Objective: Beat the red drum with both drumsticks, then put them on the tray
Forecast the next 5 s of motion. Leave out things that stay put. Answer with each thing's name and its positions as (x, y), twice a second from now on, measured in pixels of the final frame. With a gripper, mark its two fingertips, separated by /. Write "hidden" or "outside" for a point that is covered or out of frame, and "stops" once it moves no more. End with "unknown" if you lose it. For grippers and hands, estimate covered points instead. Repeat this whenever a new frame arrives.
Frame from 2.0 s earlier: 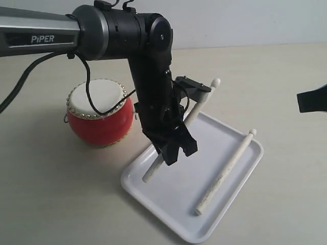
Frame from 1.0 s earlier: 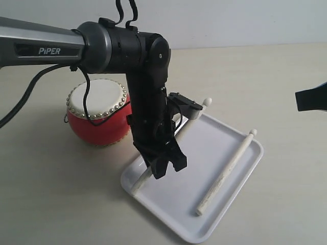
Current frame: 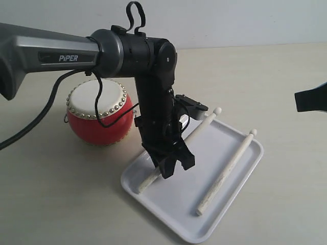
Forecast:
white wooden drumstick: (179, 150) (182, 155) (186, 159) (188, 162) stops
white wooden drumstick: (226, 173) (226, 173) (226, 173) (226, 173) (226, 173) (226, 173) (226, 173) (226, 174) (222, 177) (213, 187) (213, 187)
robot's left gripper: (163, 173)/(168, 178) (164, 175)/(169, 180) (163, 174)/(170, 181) (163, 171)/(170, 179) (152, 104)/(153, 105) (106, 62)/(107, 62) (79, 44)/(79, 44) (77, 38)/(78, 39) (77, 35)/(77, 35) (73, 35)/(74, 35) (18, 86)/(18, 86)
robot's right gripper: (321, 100)/(321, 100) (319, 98)/(319, 97) (319, 97)/(319, 97) (319, 97)/(319, 97) (300, 87)/(300, 86) (276, 105)/(277, 105) (258, 125)/(258, 125) (256, 129)/(256, 129) (252, 135)/(252, 134) (264, 113)/(264, 113) (298, 87)/(298, 87)

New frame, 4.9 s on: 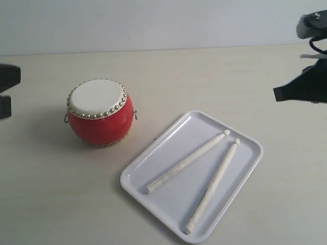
robot's left gripper: (21, 71)/(21, 71) (13, 84)/(14, 84) outside outside outside outside stops
robot's right gripper: (291, 88)/(291, 88) (324, 46)/(325, 46) outside outside outside outside outside outside outside outside outside

